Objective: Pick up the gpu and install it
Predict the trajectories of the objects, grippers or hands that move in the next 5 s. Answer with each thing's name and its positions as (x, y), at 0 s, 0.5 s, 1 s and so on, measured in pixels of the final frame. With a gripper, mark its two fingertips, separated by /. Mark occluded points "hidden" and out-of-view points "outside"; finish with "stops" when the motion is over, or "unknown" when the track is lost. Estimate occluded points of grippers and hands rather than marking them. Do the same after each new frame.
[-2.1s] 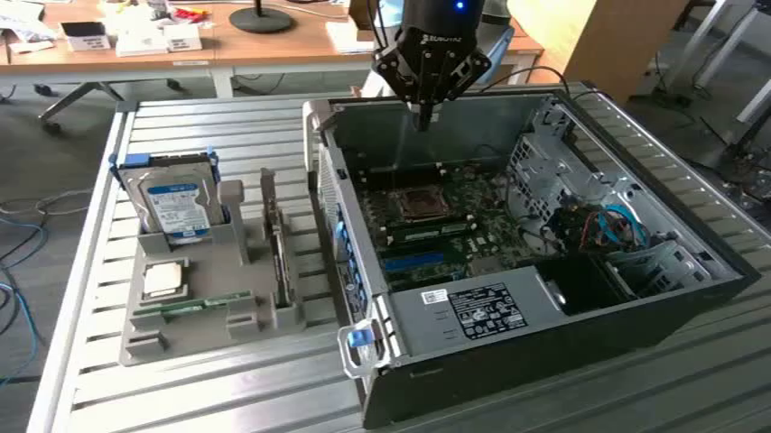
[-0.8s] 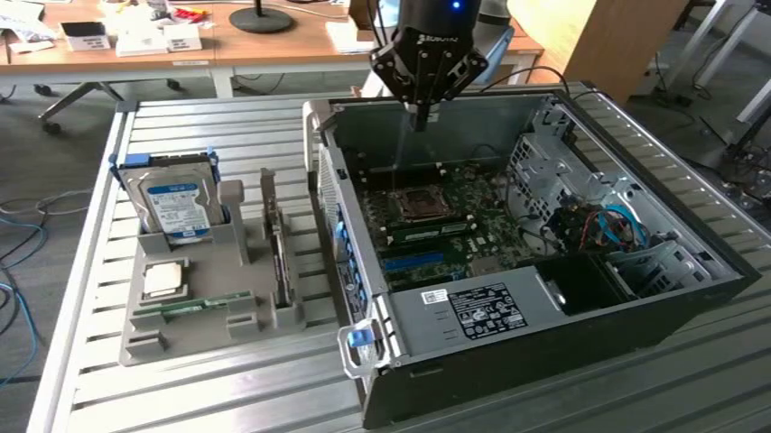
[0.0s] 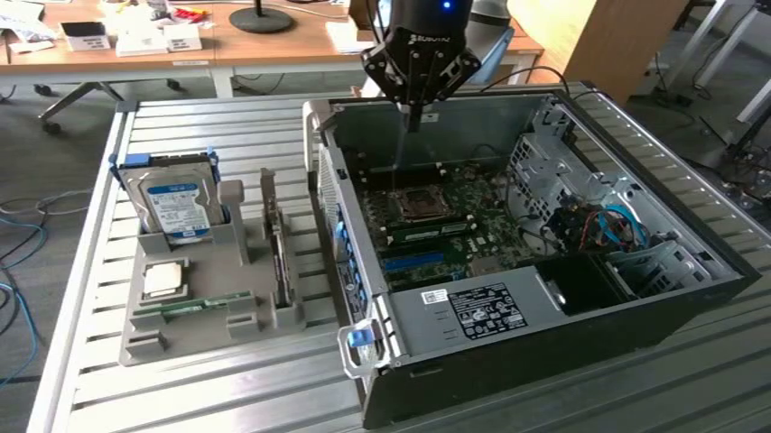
gripper: (410, 128)/(410, 128) (406, 128)/(405, 128) (401, 129)/(401, 129) (397, 129)/(396, 129) (392, 130)/(391, 130) (387, 130)/(386, 130) (382, 131)/(381, 131) (377, 131)/(377, 131) (372, 131)/(372, 131) (367, 132)/(367, 132) (362, 132)/(361, 132)

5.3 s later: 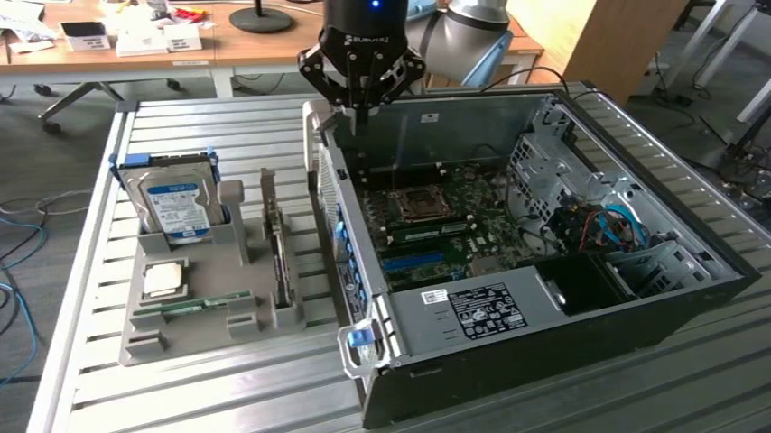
gripper: (359, 133)/(358, 133) (354, 133)/(353, 133) (348, 134)/(348, 134) (343, 134)/(342, 134) (335, 135)/(334, 135) (325, 136)/(325, 136) (317, 136)/(316, 136) (308, 137)/(307, 137) (297, 138)/(297, 138) (287, 139)/(287, 139) (277, 140)/(276, 140)

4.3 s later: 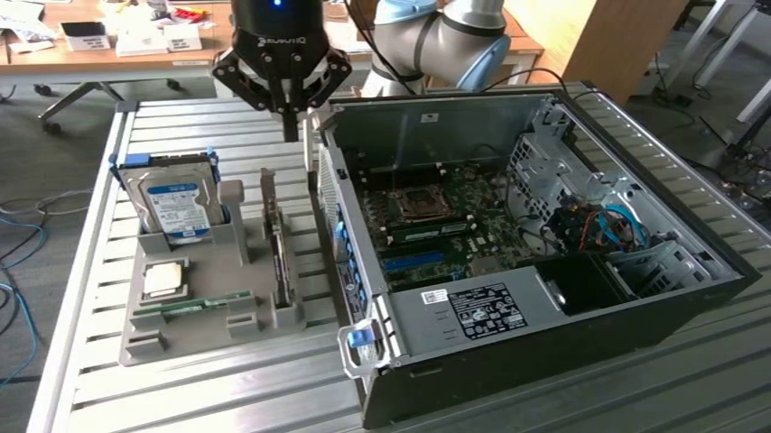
gripper: (291, 139)/(291, 139) (281, 140)/(280, 140) (274, 140)/(274, 140) (274, 140)/(274, 140) (272, 140)/(272, 140) (272, 141)/(271, 141) (273, 146)/(272, 146) (274, 152)/(273, 152) (275, 158)/(274, 158) (276, 164)/(275, 164) (277, 171)/(276, 171)

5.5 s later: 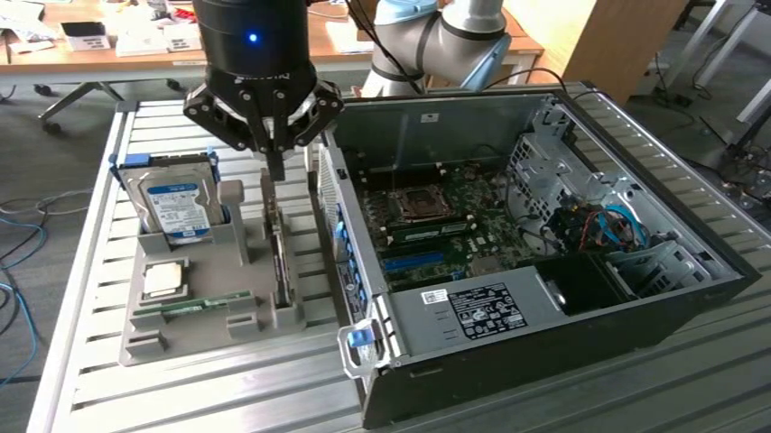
gripper: (278, 177)/(277, 178) (272, 179)/(271, 179) (269, 179)/(268, 179) (269, 179)/(268, 179) (269, 179)/(268, 179) (272, 179)/(265, 180) (281, 178)/(255, 180) stops

